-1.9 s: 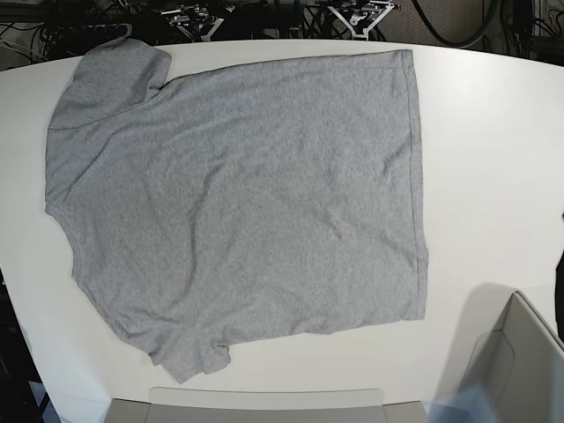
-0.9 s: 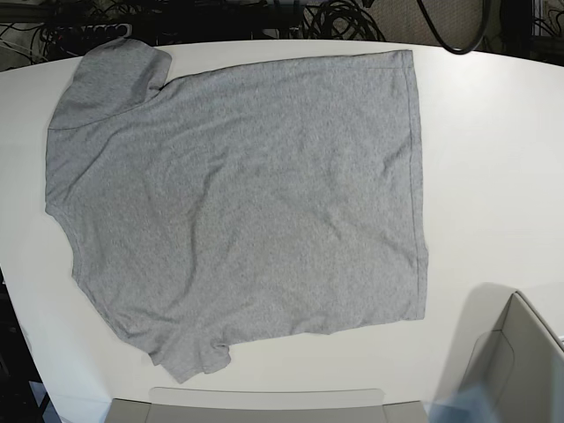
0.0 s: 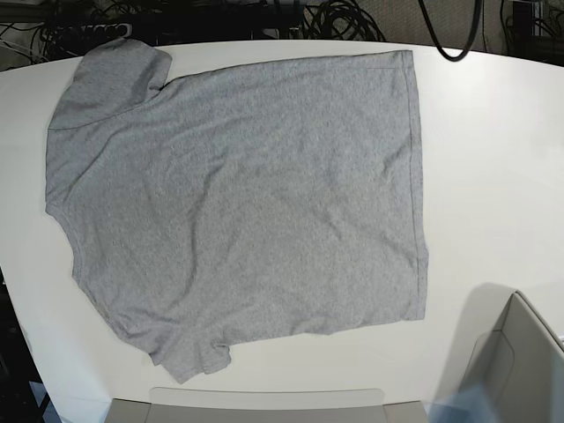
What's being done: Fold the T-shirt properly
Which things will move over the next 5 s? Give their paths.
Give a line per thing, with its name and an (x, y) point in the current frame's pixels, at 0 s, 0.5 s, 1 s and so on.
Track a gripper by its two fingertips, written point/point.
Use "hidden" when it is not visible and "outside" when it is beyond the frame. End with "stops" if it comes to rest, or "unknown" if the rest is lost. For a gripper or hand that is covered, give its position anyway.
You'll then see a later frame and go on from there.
robot's left gripper: outside outside (410, 13)/(401, 12) (409, 19)/(401, 18) (408, 23)/(400, 22) (408, 27)/(399, 26) (408, 28)/(400, 26) (407, 31)/(399, 30) (407, 31)/(399, 30) (398, 45)/(384, 43) (382, 55)/(362, 52)
robot's right gripper: outside outside (104, 28)/(93, 26) (82, 38)/(70, 31) (66, 54)/(56, 45) (84, 85)/(74, 78) (79, 98)/(71, 89) (63, 98)/(58, 87) (78, 101)/(74, 90) (97, 94)/(92, 85) (99, 91)/(93, 82)

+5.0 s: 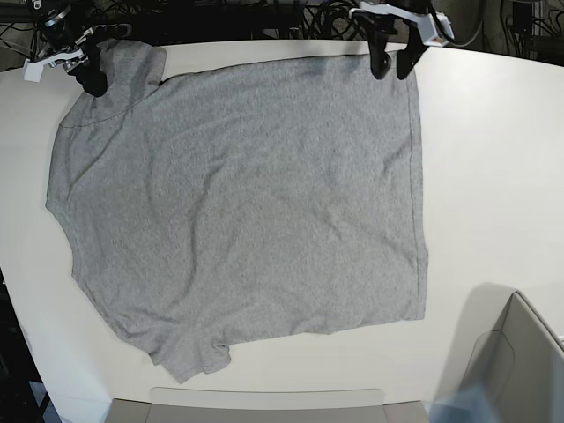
grey T-shirt: (234, 200) (234, 200) (234, 200) (235, 200) (233, 197) (234, 194) (236, 205) (239, 224) (242, 236) (245, 244) (247, 250)
robot's left gripper: (387, 58)/(367, 56) (414, 54)/(397, 54) (394, 59)/(380, 57) (388, 57)/(382, 56) (388, 56)/(386, 56) (405, 65)/(403, 65) (426, 104)/(424, 104) (427, 121)/(425, 121) (436, 164)/(434, 164) (437, 181)/(435, 181) (432, 203)/(430, 203)
robot's right gripper: (99, 91)/(93, 82) (99, 91)/(92, 82) (99, 91)/(93, 82) (112, 77)/(110, 75) (80, 83)/(79, 83) (77, 97)/(76, 97) (74, 114)/(73, 114) (56, 163)/(55, 162) (60, 202)/(59, 202) (73, 232)/(72, 232) (81, 248)/(80, 248)

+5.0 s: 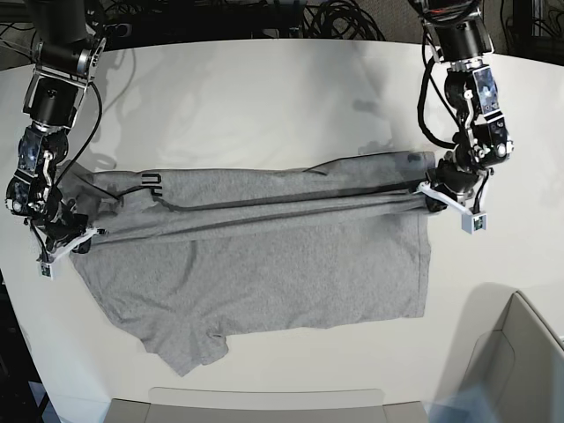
robot's left gripper: (432, 198)/(429, 199) (432, 213)/(430, 213) (440, 207)/(425, 209) (445, 218)/(429, 219) (444, 189)/(428, 189) (443, 181)/(427, 181) (431, 176)/(415, 175) (444, 165)/(427, 166) (455, 159)/(440, 162) (429, 166)/(413, 167) (419, 166)/(410, 167)
robot's right gripper: (82, 248)/(80, 247) (82, 259)/(80, 259) (96, 263)/(79, 261) (74, 270)/(57, 266) (48, 200)/(32, 195) (71, 187)/(58, 180) (76, 203)/(64, 196) (74, 201)/(62, 194) (74, 201)/(62, 194) (74, 201)/(62, 194) (79, 201)/(73, 199)

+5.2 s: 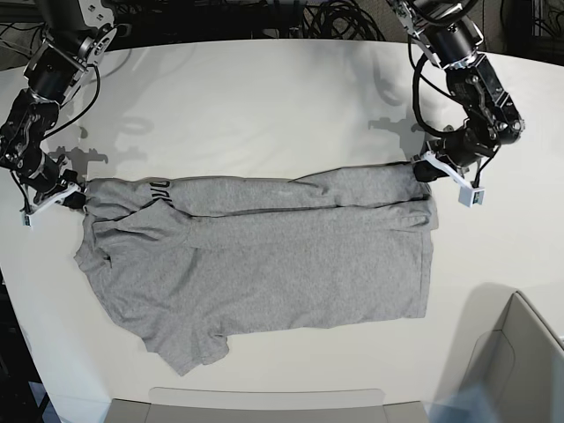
grey T-shirt: (251, 254) (249, 252) (254, 233) (261, 210) (270, 189) (278, 169) (281, 155) (280, 148) (278, 143) (276, 137) (276, 137)
robot's left gripper: (417, 165)/(415, 165) (427, 160)/(425, 160) (439, 134)/(437, 134) (450, 106)/(448, 106) (461, 78)/(459, 78) (467, 55)/(465, 54) (475, 44)/(473, 43) (484, 46)/(471, 43) (504, 35)/(490, 33) (508, 45)/(493, 42) (515, 62)/(501, 59)
robot's right gripper: (80, 205)/(78, 204) (64, 200)/(61, 199) (64, 173)/(62, 172) (79, 132)/(77, 132) (93, 103)/(90, 103) (95, 86)/(92, 85) (90, 79)/(87, 79) (92, 79)/(78, 80) (69, 79)/(53, 79) (72, 77)/(56, 77) (39, 103)/(23, 102)

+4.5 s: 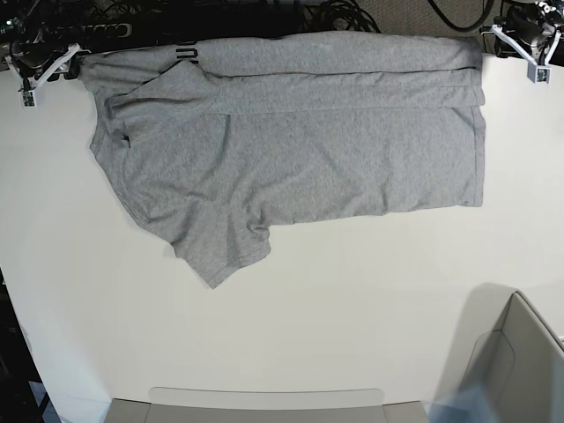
robot's left gripper: (508, 45)/(493, 42) (515, 62)/(501, 59) (501, 144)/(485, 139) (458, 166)/(458, 166) (441, 167)/(441, 167) (440, 167)/(440, 167) (443, 167)/(442, 166) (445, 175)/(445, 175) (494, 184)/(477, 182) (496, 187)/(476, 186) (482, 190)/(462, 189)
robot's right gripper: (72, 77)/(56, 77) (39, 103)/(23, 102) (114, 191)/(95, 197) (158, 216)/(158, 216) (180, 209)/(179, 209) (179, 268)/(159, 273) (185, 271)/(167, 272) (200, 271)/(182, 273) (218, 258)/(200, 262) stops

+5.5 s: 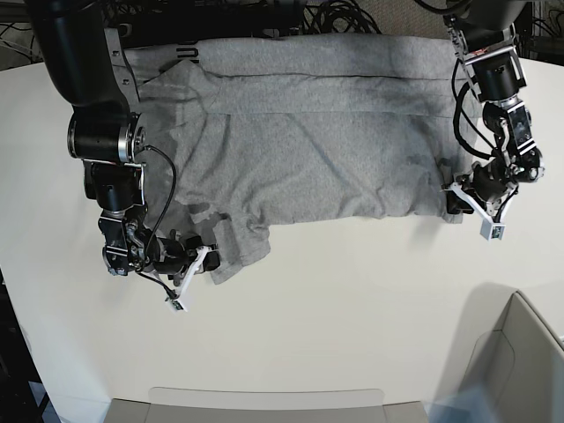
grey T-shirt: (274, 138) (274, 139) (274, 143) (272, 142) (271, 135) (272, 124) (273, 115) (271, 105) (268, 100) stops
robot's left gripper: (451, 195)/(440, 194) (456, 193)/(454, 193) (468, 201)/(466, 200) (474, 192)/(472, 192) (485, 178)/(483, 177) (483, 159)/(481, 159) (490, 159)/(488, 159) (482, 132)/(480, 131) (482, 114)/(480, 113) (485, 100)/(483, 99) (488, 93)/(472, 87)
robot's right gripper: (215, 255)/(209, 257) (206, 265)/(205, 266) (201, 281)/(200, 282) (186, 275)/(185, 275) (176, 252)/(174, 252) (157, 222)/(156, 223) (140, 200)/(139, 201) (113, 163)/(111, 164) (106, 144)/(105, 145) (111, 116)/(109, 117) (117, 111)/(111, 113)

